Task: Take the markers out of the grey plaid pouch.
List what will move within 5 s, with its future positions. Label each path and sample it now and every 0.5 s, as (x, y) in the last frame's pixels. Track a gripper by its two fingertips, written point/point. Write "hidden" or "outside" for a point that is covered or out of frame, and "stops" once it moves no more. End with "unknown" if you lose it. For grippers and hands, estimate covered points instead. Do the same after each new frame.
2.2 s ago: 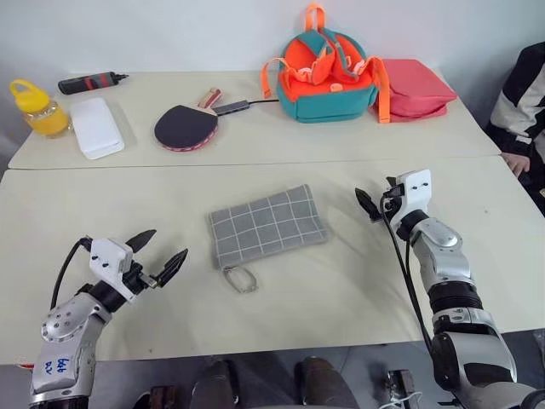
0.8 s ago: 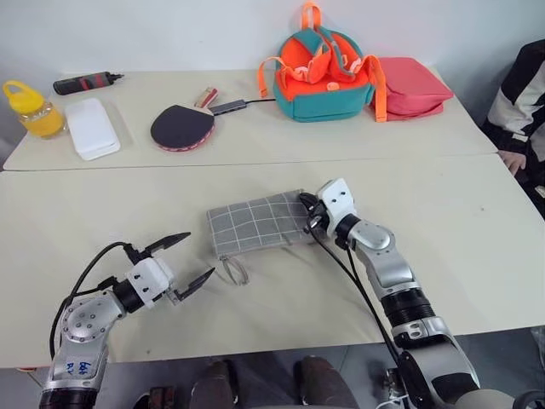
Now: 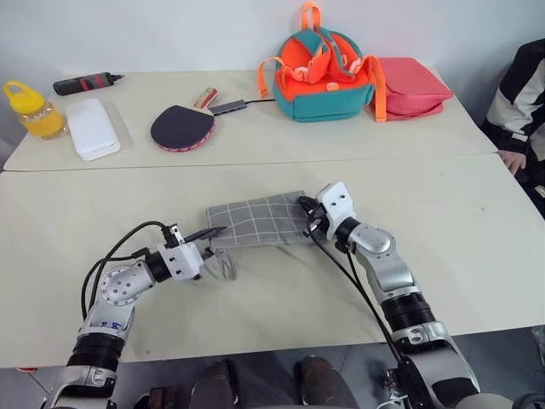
grey plaid pouch: (261, 222) (269, 215) (289, 206) (294, 204) (282, 202) (268, 199) (271, 199) (275, 199) (280, 200) (286, 201) (289, 203)
left gripper: (227, 227)/(227, 242) (237, 225)/(234, 232) (258, 219)/(254, 225) (262, 217)/(259, 223) (249, 216)/(247, 222) (232, 214)/(232, 220) (235, 213)/(235, 219) (240, 213)/(238, 219) (247, 209)/(246, 215) (254, 206)/(253, 212) (254, 205)/(254, 212)
right gripper: (297, 201)/(300, 196) (285, 208)/(296, 193) (272, 255)/(283, 235) (262, 250)/(267, 243) (291, 232)/(294, 228) (330, 214)/(333, 210) (309, 214)/(313, 207) (290, 209)/(290, 204) (280, 209)/(282, 204) (271, 209)/(273, 204) (273, 216)/(273, 198)

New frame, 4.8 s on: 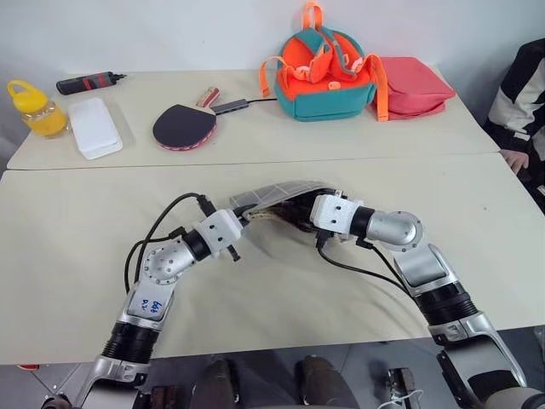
grey plaid pouch: (289, 203) (290, 203) (300, 193) (316, 196) (318, 200) (325, 209) (325, 217) (325, 219) (323, 222) (318, 221) (300, 207)
left gripper: (258, 204)/(256, 210) (248, 208)/(251, 213) (261, 207)/(263, 209) (280, 207)/(282, 209) (282, 209)/(284, 211) (291, 210)/(292, 214) (294, 219)/(294, 222) (293, 220)/(294, 224) (294, 226)/(295, 230) (289, 226)/(290, 228) (267, 209)/(268, 211)
right gripper: (271, 213)/(272, 199) (276, 220)/(275, 196) (307, 215)/(299, 185) (319, 205)/(318, 185) (321, 190)/(321, 186) (321, 217)/(320, 211) (305, 221)/(302, 211) (303, 228)/(299, 212) (298, 231)/(294, 218) (298, 227)/(297, 220) (311, 218)/(312, 208)

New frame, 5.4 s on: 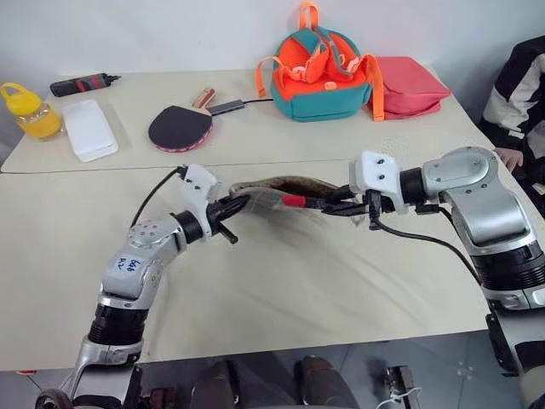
grey plaid pouch: (286, 195) (281, 193) (283, 194) (284, 193) (287, 189) (290, 183) (305, 207) (307, 232) (303, 222) (308, 235) (313, 247)
black marker with red cap: (317, 204) (334, 197) (353, 194) (357, 200) (354, 207) (351, 217) (352, 213) (350, 213) hidden hidden (351, 204)
left gripper: (249, 195)/(250, 198) (245, 198)/(246, 202) (245, 206)/(247, 209) (245, 209)/(247, 212) (250, 203)/(251, 206) (256, 192)/(258, 195) (274, 220)/(275, 223) (273, 238)/(275, 241) (272, 233)/(273, 237) (274, 239)/(276, 243) (277, 244)/(278, 247)
right gripper: (322, 211)/(324, 199) (333, 203)/(336, 192) (346, 199)/(350, 189) (347, 199)/(356, 188) (313, 154)/(323, 130) (290, 186)/(291, 177) (300, 210)/(299, 203) (283, 236)/(281, 228) (278, 233)/(275, 224) (285, 242)/(281, 231) (287, 250)/(284, 239)

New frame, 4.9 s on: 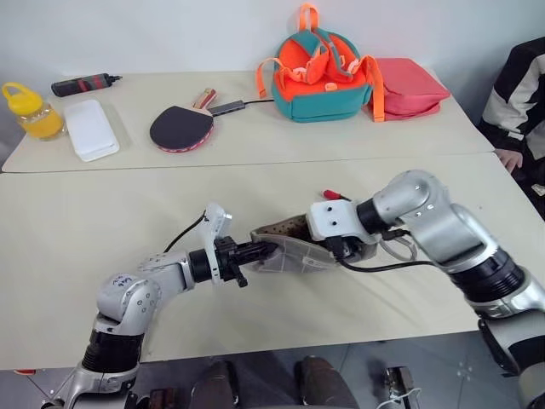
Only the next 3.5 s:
grey plaid pouch: (313, 246) (313, 251) (313, 254) (309, 233) (294, 219) (252, 194) (208, 180) (196, 188)
highlighter with green cap: hidden hidden hidden hidden hidden (310, 221) (326, 222) (335, 224)
left gripper: (277, 244)/(278, 247) (278, 248)/(279, 252) (280, 254)/(281, 257) (276, 254)/(277, 258) (256, 236)/(258, 239) (212, 204)/(214, 208) (181, 203)/(182, 210) (172, 216)/(190, 234)
right gripper: (290, 248)/(285, 236) (286, 253)/(283, 244) (284, 257)/(282, 250) (297, 248)/(293, 238) (308, 239)/(306, 225) (315, 230)/(316, 213) (326, 231)/(329, 215) (322, 225)/(331, 197)

